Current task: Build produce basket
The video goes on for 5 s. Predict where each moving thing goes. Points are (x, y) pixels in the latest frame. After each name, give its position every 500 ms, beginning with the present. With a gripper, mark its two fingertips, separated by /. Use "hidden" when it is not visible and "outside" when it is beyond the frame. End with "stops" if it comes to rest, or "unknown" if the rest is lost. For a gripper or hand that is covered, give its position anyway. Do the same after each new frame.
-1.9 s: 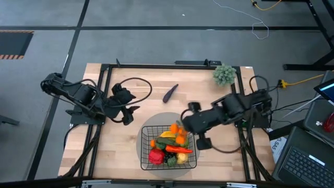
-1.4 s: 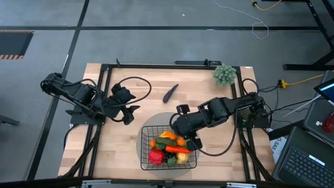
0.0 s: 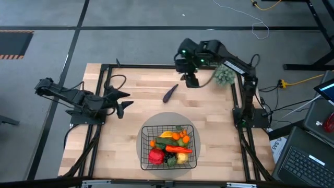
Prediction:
purple eggplant: (170, 94) (170, 94) (170, 94) (183, 101) (199, 102) (204, 102) (204, 101) (204, 101) (204, 100) (201, 97) (190, 98)
robot's left gripper: (131, 95)/(134, 101) (130, 96)/(133, 102) (130, 96)/(133, 102) (130, 96)/(133, 103) (130, 97)/(132, 103) (130, 97)/(132, 103) (130, 97)/(132, 103) (129, 96)/(132, 103) (134, 100)/(136, 107) (135, 101)/(137, 108) (135, 98)/(137, 105)
robot's right gripper: (181, 81)/(180, 75) (172, 84)/(172, 79) (168, 85)/(169, 81) (174, 94)/(176, 90) (184, 93)/(185, 88) (208, 92)/(211, 88) (206, 103)/(212, 97) (203, 107)/(209, 102) (204, 105)/(208, 102) (204, 103)/(207, 101) (197, 94)/(199, 91)

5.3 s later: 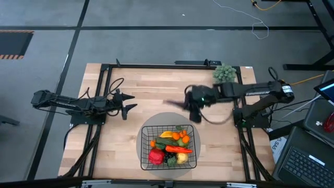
purple eggplant: (178, 104) (165, 134) (161, 137) (160, 138) (160, 138) (159, 137) (158, 135) stops
robot's right gripper: (184, 108)/(184, 104) (173, 137)/(172, 133) (168, 141)/(167, 137) (160, 134)/(160, 130) (166, 147)/(163, 144) (166, 140)/(165, 136) (166, 142)/(164, 133) (167, 137)/(165, 128) (187, 126)/(186, 121) (208, 113)/(209, 107) (205, 111)/(206, 106)

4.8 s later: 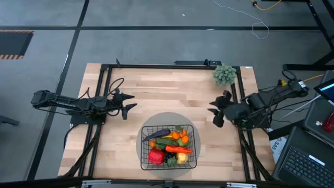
robot's right gripper: (208, 109)/(210, 105) (207, 110)/(208, 106) (210, 116)/(210, 110) stops

